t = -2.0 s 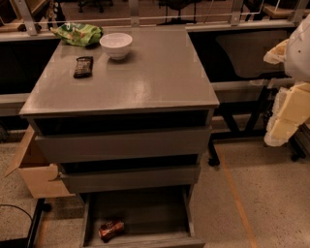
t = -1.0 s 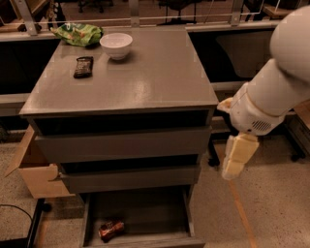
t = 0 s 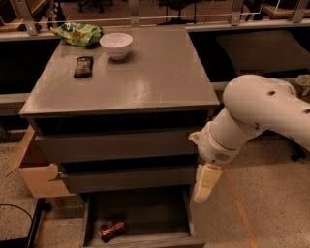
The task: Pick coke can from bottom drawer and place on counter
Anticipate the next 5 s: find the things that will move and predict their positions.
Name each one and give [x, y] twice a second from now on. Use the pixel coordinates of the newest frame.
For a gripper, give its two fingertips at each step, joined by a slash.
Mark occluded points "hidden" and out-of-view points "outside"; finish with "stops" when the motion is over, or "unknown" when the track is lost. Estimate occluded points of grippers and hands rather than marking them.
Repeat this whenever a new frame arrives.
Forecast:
robot gripper: [189, 137]/[199, 200] [167, 154]/[178, 213] [150, 169]/[159, 228] [140, 177]/[147, 234] [140, 179]/[146, 234] [139, 187]/[144, 236] [136, 195]/[139, 238] [135, 195]/[137, 238] [135, 196]/[136, 237] [133, 196]/[134, 236] [129, 196]/[130, 235]

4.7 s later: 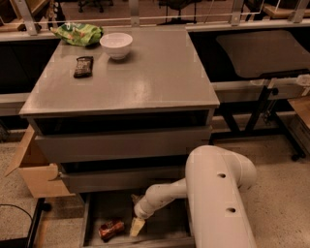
red coke can: [111, 230] [111, 230] [111, 230] [111, 230] [111, 230] [110, 229] [110, 227] [114, 223] [125, 217] [128, 216] [130, 215]
robot gripper: [132, 196]/[133, 235] [128, 196]/[129, 235] [122, 198]/[124, 235] [116, 201]/[120, 237] [112, 204]/[117, 239] [109, 214]/[113, 237] [109, 217]/[112, 234] [113, 214]/[116, 231] [125, 207]/[126, 225] [129, 205]/[129, 224] [131, 204]/[130, 223]

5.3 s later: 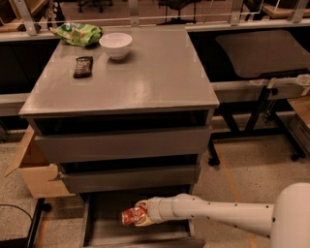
red coke can: [135, 216] [138, 216] [137, 218] [133, 211] [125, 198] [120, 195] [115, 193] [118, 184] [121, 169] [124, 156] [125, 145]
robot gripper: [136, 204]/[136, 225] [139, 204]/[139, 225] [138, 206]/[138, 228] [133, 199]/[134, 221] [124, 186]/[127, 208] [117, 182]/[122, 204] [111, 180]/[119, 202] [114, 170]/[122, 193] [117, 155]/[127, 179] [119, 141]/[131, 165] [119, 130]/[132, 154]

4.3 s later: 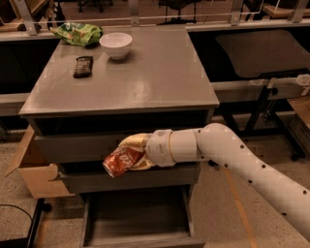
red coke can: [124, 159] [125, 148] [125, 138] [126, 124] [125, 105] [123, 89] [121, 79] [120, 73] [119, 71] [116, 70] [115, 73]
robot gripper: [119, 144]/[131, 169] [119, 134]/[132, 158] [119, 123]/[133, 147] [119, 110]/[134, 133] [118, 92]/[133, 115] [115, 76]/[132, 99] [113, 68]/[130, 89] [113, 62]/[129, 83] [113, 61]/[128, 81] [110, 58]/[125, 80] [105, 57]/[121, 80]

